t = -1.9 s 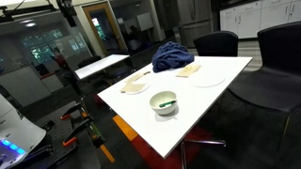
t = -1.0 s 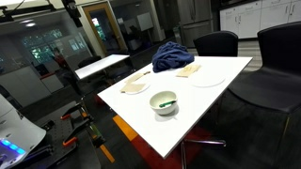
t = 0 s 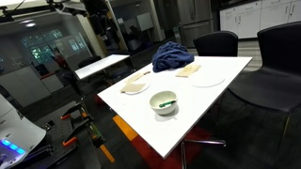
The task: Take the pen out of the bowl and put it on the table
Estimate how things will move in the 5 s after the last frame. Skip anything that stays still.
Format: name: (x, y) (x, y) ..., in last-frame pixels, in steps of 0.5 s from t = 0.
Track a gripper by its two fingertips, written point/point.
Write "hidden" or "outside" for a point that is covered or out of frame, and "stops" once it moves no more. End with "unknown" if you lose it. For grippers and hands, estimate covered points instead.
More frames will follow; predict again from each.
gripper: (111, 46)/(118, 43) (125, 57)/(134, 50) (130, 70)/(143, 62) (137, 83)/(152, 74) (146, 91)/(159, 81) (154, 98)/(161, 92) (155, 102)/(164, 95) (157, 104)/(166, 97) (159, 107)/(168, 100) (163, 106)/(168, 103) (167, 102)/(169, 100)

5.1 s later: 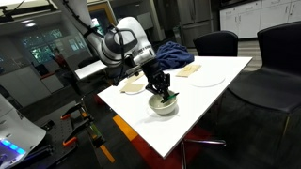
green pen: (170, 98) (171, 73) (168, 48) (157, 38) (149, 42) (153, 53) (157, 58) (161, 62) (164, 68) (165, 76) (167, 83)
gripper: (167, 100)/(169, 99) (170, 77)/(171, 75) (166, 52)/(168, 51) (154, 40)/(155, 39) (147, 44)/(148, 43) (151, 55)/(152, 54) (154, 58)/(155, 57) (158, 61)/(159, 60) (164, 69)/(165, 68) (165, 78)/(166, 77) (164, 82)/(165, 82)

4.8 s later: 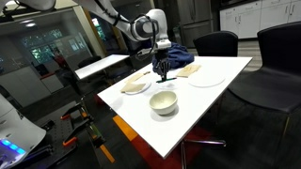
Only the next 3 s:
green pen: (166, 80) (168, 87) stops
gripper: (165, 81)/(166, 80) (163, 84)/(166, 82) (163, 81)/(169, 77) (169, 72)/(175, 65) (169, 59)/(175, 51) (165, 50)/(171, 41) (163, 47)/(168, 38)

